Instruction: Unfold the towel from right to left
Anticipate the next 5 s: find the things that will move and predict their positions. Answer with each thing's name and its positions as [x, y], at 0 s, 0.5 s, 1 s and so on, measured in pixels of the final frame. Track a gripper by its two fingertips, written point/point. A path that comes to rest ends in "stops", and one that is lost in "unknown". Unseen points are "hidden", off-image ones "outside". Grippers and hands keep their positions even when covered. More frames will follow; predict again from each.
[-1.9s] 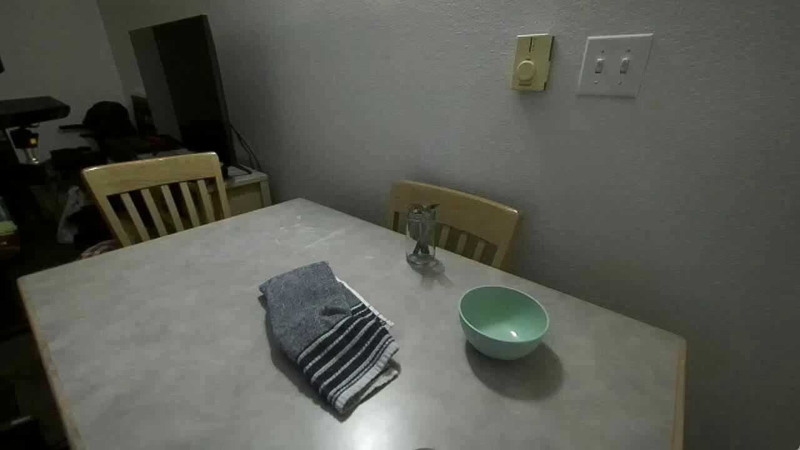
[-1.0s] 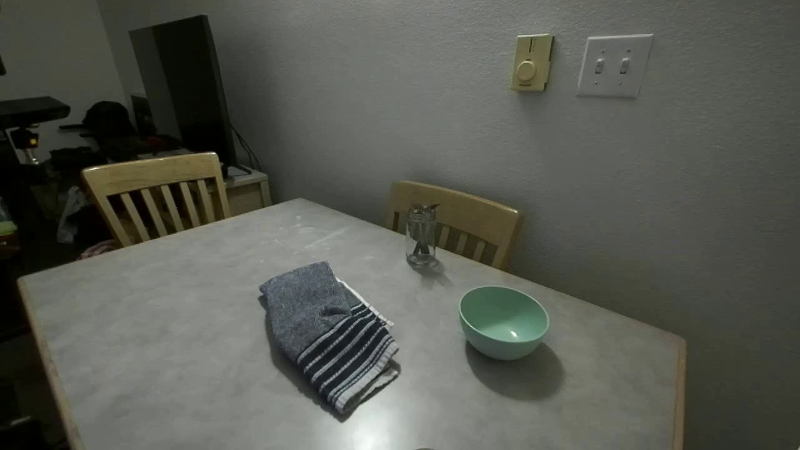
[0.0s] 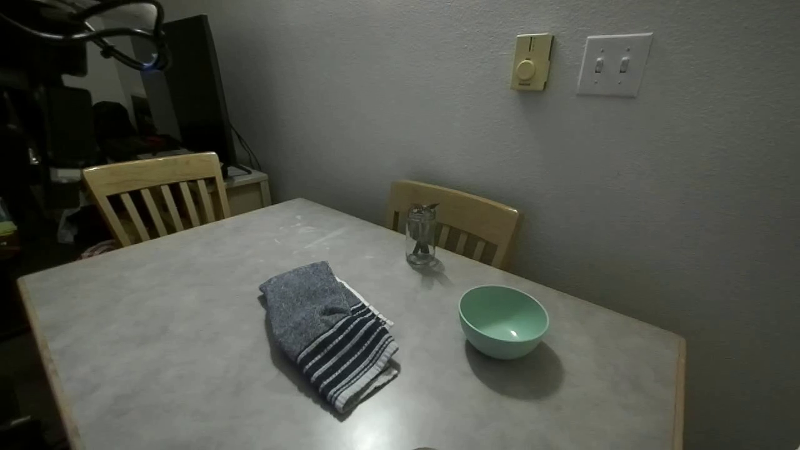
gripper: [68, 204]/[21, 185] [189, 252]/[157, 219] [232, 292]/[205, 247] [252, 319]/[227, 271] [305, 310]/[272, 267] [351, 325]/[323, 278] [378, 352]/[348, 304] [368, 354]/[337, 308] [361, 371]/[326, 325] [361, 368]/[323, 324] [377, 391]/[329, 354]

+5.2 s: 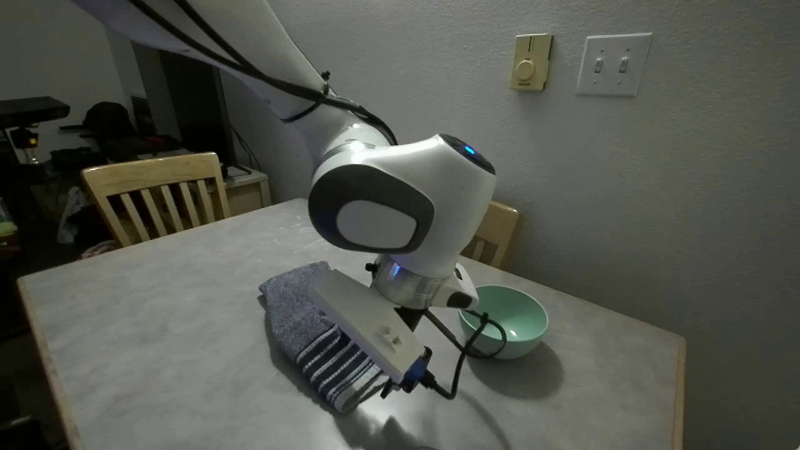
blue-gray striped towel: [328, 333] [328, 333] [328, 333] [327, 332] [327, 331] [326, 329] [324, 320] [326, 311] [321, 298] [315, 296] [309, 295]
gripper: [385, 393]/[342, 353] [391, 398]/[364, 349] [381, 399]/[360, 346] [372, 395]/[350, 346] [363, 387]/[352, 363] [357, 379]/[356, 377] [359, 340]/[358, 338] [329, 261]/[328, 260] [301, 221]/[300, 220] [297, 208]/[296, 207] [265, 201]/[264, 200]

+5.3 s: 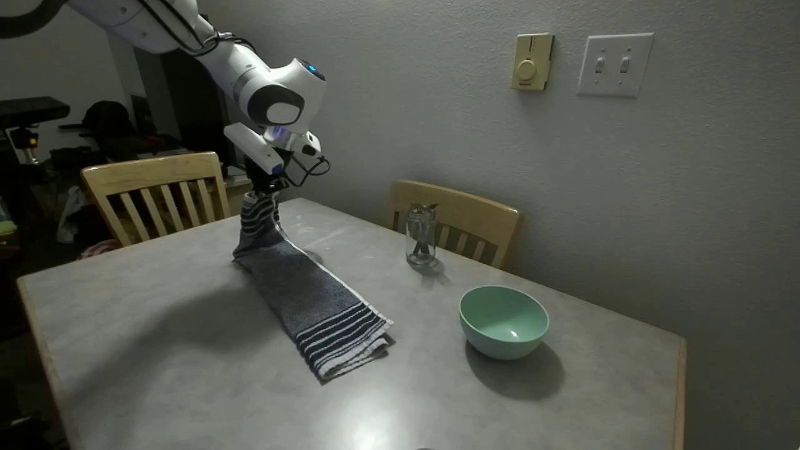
gripper: [258, 199]/[255, 197] [260, 209]/[242, 193] [292, 220]/[265, 196] [287, 230]/[259, 203] [283, 233]/[259, 205] [268, 239]/[244, 214] [272, 237]/[246, 217] [283, 242]/[255, 224] [291, 237]/[263, 220] [291, 237]/[263, 220] [309, 237]/[282, 223]

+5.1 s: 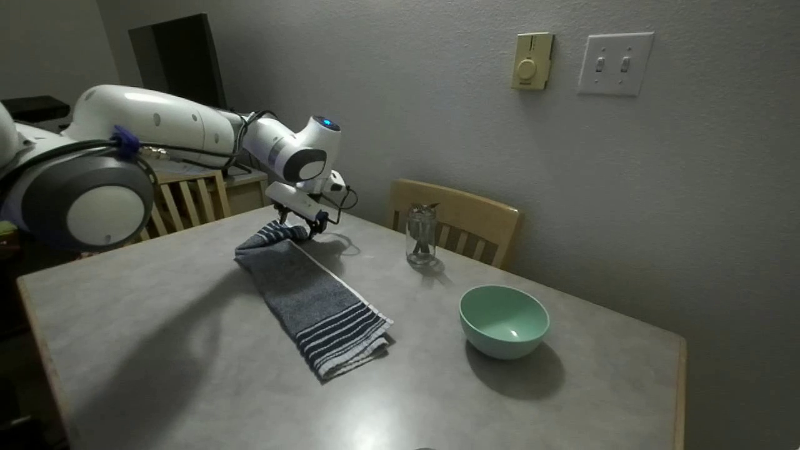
blue-gray striped towel: [310, 299] [310, 299] [309, 299] [309, 298] [305, 295] [299, 294] [293, 294] stops
gripper: [309, 238]/[283, 224] [308, 236]/[288, 226] [292, 231]/[286, 227] [279, 221]/[278, 221] [248, 203]/[248, 203] [215, 203]/[215, 203] [188, 217]/[179, 203] [187, 211]/[168, 180] [194, 183]/[171, 153] [216, 190]/[189, 163] [245, 188]/[214, 168]

